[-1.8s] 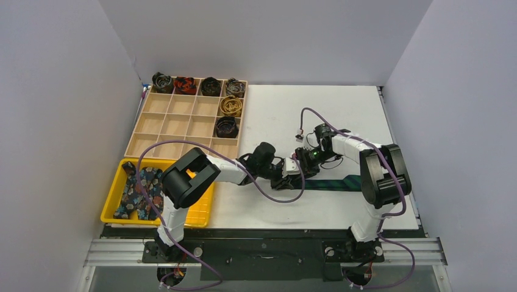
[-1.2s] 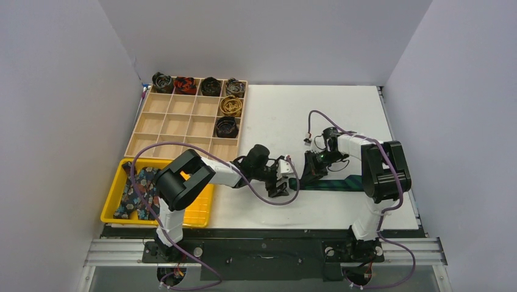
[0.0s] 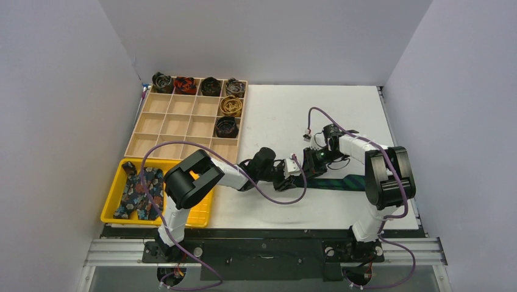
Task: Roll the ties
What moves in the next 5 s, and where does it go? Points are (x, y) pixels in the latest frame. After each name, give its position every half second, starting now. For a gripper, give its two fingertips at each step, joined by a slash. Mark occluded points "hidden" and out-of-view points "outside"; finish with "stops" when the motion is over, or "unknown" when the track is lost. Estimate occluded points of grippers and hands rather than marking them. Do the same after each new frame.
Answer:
robot's left gripper: (295, 180)/(296, 186) (295, 181)/(296, 186) (295, 176)/(297, 191) (296, 181)/(297, 185) (289, 176)/(291, 190) (292, 180)/(293, 187) (295, 180)/(296, 187) (296, 181)/(296, 187) (296, 181)/(296, 187) (296, 178)/(296, 189) (277, 173)/(281, 191)

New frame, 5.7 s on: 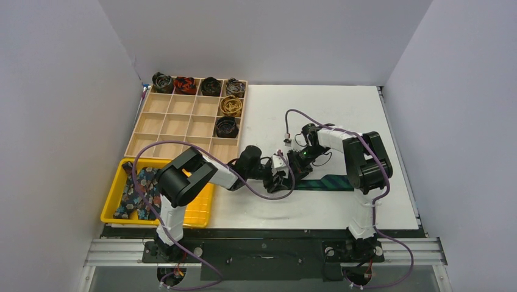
robot's left gripper: (286, 175)/(288, 187) (286, 181)/(286, 187) (275, 174)/(277, 190) (283, 175)/(285, 188) (284, 178)/(285, 187) (282, 181)/(282, 187) (283, 181)/(284, 187) (283, 181)/(284, 187) (283, 181)/(284, 187) (279, 177)/(281, 194) (286, 176)/(289, 192)
robot's right gripper: (288, 184)/(289, 184) (287, 183)/(288, 183) (288, 183)/(289, 183) (288, 183)/(289, 183) (288, 183)/(289, 183) (293, 177)/(299, 177) (283, 176)/(289, 176) (286, 181)/(290, 181) (284, 182)/(288, 183) (290, 185)/(291, 185) (293, 186)/(294, 187)

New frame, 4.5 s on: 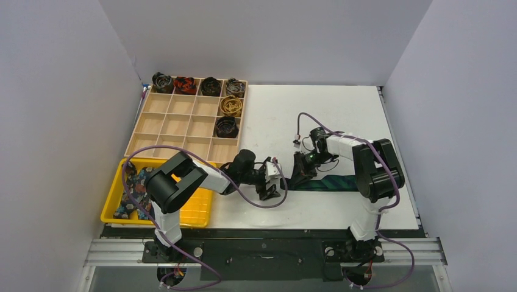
robot's left gripper: (278, 177)/(281, 195) (287, 175)/(290, 191) (282, 183)/(283, 189) (282, 181)/(283, 188) (282, 181)/(283, 187) (282, 181)/(283, 187) (282, 181)/(283, 187) (281, 180)/(283, 188) (280, 175)/(283, 191) (291, 182)/(292, 187) (288, 183)/(288, 188)

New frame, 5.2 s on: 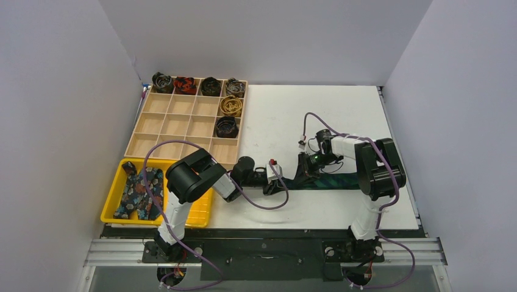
robot's left gripper: (287, 183)/(288, 188) (287, 183)/(288, 188) (281, 179)/(283, 192) (280, 181)/(282, 190) (288, 180)/(289, 187) (290, 181)/(290, 187) (295, 176)/(295, 182) (296, 175)/(296, 181) (295, 173)/(296, 184) (272, 163)/(279, 182) (274, 161)/(280, 180)
robot's right gripper: (293, 184)/(294, 185) (290, 183)/(293, 183) (290, 185)/(290, 185) (289, 185)/(290, 186) (289, 186)/(290, 186) (289, 186)/(290, 186) (300, 177)/(304, 178) (297, 174)/(302, 175) (305, 175)/(306, 175) (306, 178)/(307, 178) (288, 180)/(289, 180)

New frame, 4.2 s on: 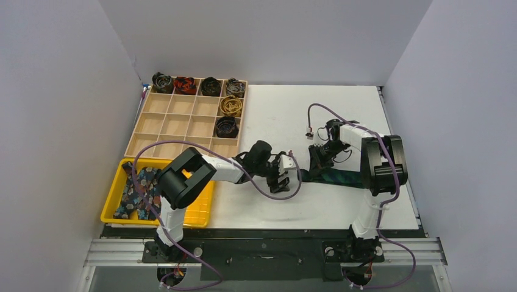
green and navy striped tie: (338, 177) (334, 178) (329, 178) (327, 178) (328, 178) (333, 177) (338, 177) stops
robot's left gripper: (288, 173)/(290, 189) (269, 150)/(278, 167) (278, 170)/(281, 187) (284, 174)/(286, 186) (285, 179)/(286, 184) stops
robot's right gripper: (309, 177)/(310, 177) (296, 180)/(296, 180) (287, 180)/(288, 180) (286, 181)/(287, 181) (298, 179)/(301, 178) (352, 180)/(356, 178) (389, 164)/(399, 158) (350, 164)/(355, 162) (387, 177)/(393, 175) (387, 184)/(393, 183) (367, 196)/(373, 194)

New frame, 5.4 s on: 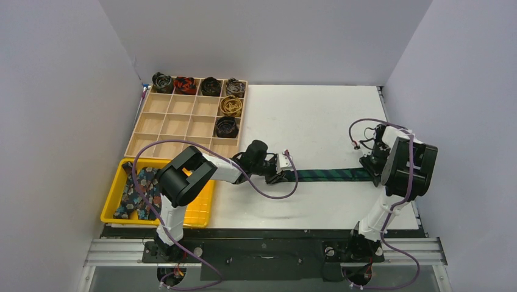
green and navy striped tie: (338, 174) (341, 174) (343, 174) (341, 173) (341, 173) (333, 173) (325, 173) stops
robot's left gripper: (287, 175)/(287, 180) (287, 175)/(287, 180) (287, 175)/(287, 180) (288, 174)/(288, 179) (288, 173)/(289, 178) (273, 172)/(277, 187) (261, 172)/(267, 187) (270, 172)/(274, 184) (273, 176)/(274, 181) (273, 174)/(275, 185) (277, 173)/(279, 186)
robot's right gripper: (377, 186)/(382, 183) (372, 139)/(395, 136) (307, 173)/(317, 175) (287, 170)/(294, 172) (288, 169)/(289, 169) (291, 172)/(291, 172) (278, 176)/(279, 176) (274, 177)/(275, 178) (278, 176)/(282, 177) (283, 178)/(284, 178) (283, 178)/(284, 178)

